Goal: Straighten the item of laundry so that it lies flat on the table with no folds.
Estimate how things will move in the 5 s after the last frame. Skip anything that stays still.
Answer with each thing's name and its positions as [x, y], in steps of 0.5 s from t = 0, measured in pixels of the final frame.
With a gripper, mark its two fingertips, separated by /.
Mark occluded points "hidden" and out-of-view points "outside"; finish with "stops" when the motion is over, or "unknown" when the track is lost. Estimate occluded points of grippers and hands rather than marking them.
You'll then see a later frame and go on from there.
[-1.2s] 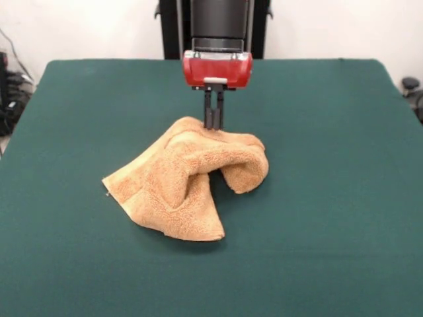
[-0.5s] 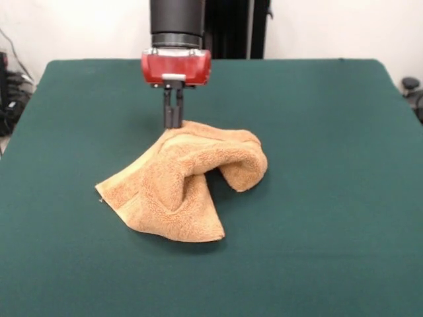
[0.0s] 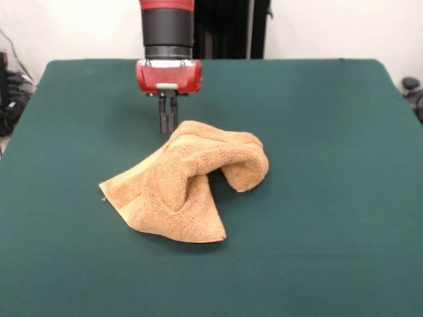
orange towel: [185, 180] [192, 183] [202, 180] [207, 173] [210, 166] [208, 167] [203, 169] [192, 169] [188, 168] [185, 173] [183, 171]
robot gripper: [164, 133]/[172, 133] [183, 139]/[191, 138] [190, 128]/[204, 127] [180, 113]/[205, 114] [161, 102]/[200, 104] [159, 104]/[199, 106] [151, 109]/[192, 111] [125, 115]/[168, 118] [119, 119]/[165, 122] [131, 118]/[154, 121] [134, 112]/[145, 115]

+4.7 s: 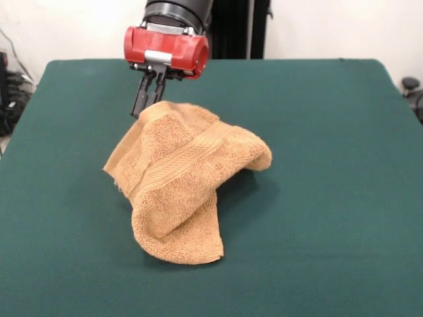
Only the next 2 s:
orange towel: [184, 175] [182, 168] [184, 155] [189, 180] [192, 195]
robot gripper: [136, 117]/[147, 120] [133, 109]/[144, 112] [145, 90]/[157, 93] [147, 70]/[160, 74] [149, 59]/[162, 62]

